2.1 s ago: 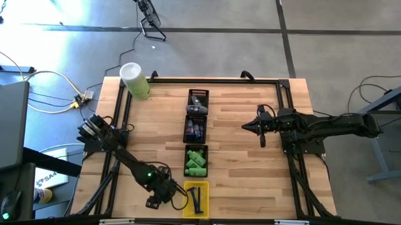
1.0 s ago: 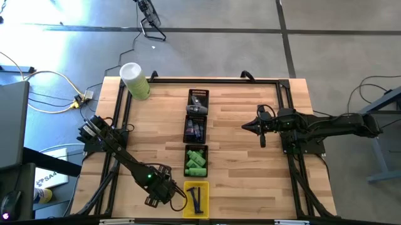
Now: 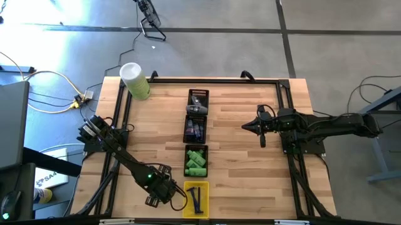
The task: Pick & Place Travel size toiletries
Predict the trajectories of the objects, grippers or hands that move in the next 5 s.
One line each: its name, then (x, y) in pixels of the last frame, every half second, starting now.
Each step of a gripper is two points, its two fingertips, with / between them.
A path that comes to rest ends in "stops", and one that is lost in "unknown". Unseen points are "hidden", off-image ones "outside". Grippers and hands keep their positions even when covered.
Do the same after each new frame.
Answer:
small green bottle: hidden hidden (155, 180) (185, 157) (196, 151) (198, 154) (197, 159) stops
robot's left gripper: (166, 184)/(163, 192) (162, 181)/(159, 188) (166, 173)/(164, 181) (185, 153)/(187, 161) (195, 148)/(199, 154) (197, 156)/(202, 161) (193, 159)/(199, 164) (194, 152)/(201, 159) (197, 145)/(200, 151) (199, 146)/(200, 148) (208, 147)/(208, 147)

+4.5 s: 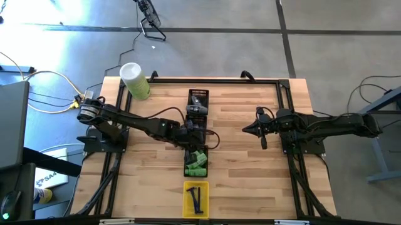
robot's left gripper: (199, 146)/(200, 148) (208, 147)/(208, 147) (209, 147)/(209, 147) (207, 146)/(207, 146) (206, 148)/(206, 148) (204, 151)/(204, 151) (192, 148)/(192, 148) (177, 145)/(177, 145) (164, 142)/(164, 142) (153, 140)/(153, 140) (150, 146)/(150, 146)

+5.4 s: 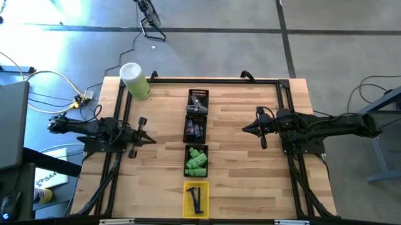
robot's right gripper: (242, 129)/(242, 129) (242, 130)/(242, 130) (248, 124)/(248, 124) (259, 118)/(259, 118) (263, 115)/(263, 115) (255, 118)/(255, 118) (252, 120)/(252, 120) stops

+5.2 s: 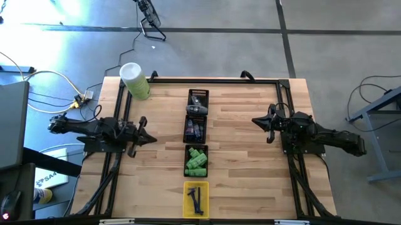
robot's left gripper: (158, 142)/(158, 142) (159, 134)/(159, 134) (160, 130)/(160, 130) (160, 133)/(160, 133) stops

